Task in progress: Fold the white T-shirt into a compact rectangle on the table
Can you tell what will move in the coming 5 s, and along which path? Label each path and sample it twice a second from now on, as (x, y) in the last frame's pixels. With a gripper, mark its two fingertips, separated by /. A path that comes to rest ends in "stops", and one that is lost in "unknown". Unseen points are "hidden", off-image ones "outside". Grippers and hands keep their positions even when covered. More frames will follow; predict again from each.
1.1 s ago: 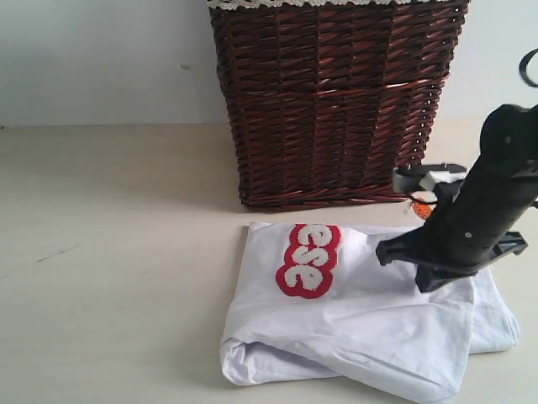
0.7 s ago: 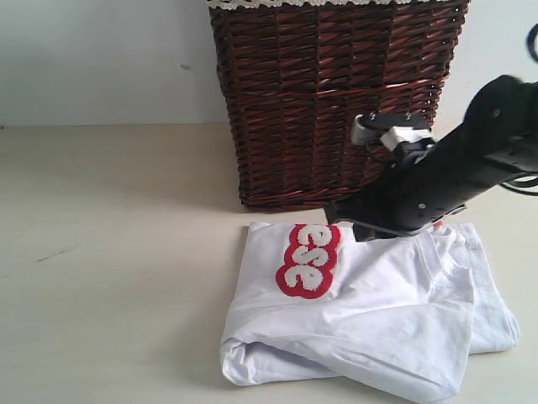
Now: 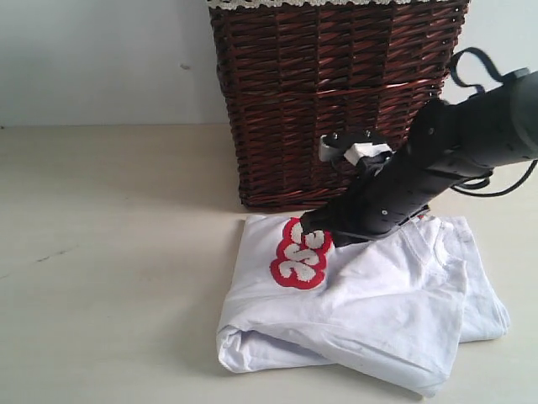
white T-shirt with red logo: (358, 297) (371, 299) stops
robot's left gripper: outside outside outside (39, 394)/(39, 394) outside outside outside outside stops
robot's right gripper: (340, 237)/(341, 237) (457, 295)/(457, 295) (447, 132)/(448, 132) outside stops

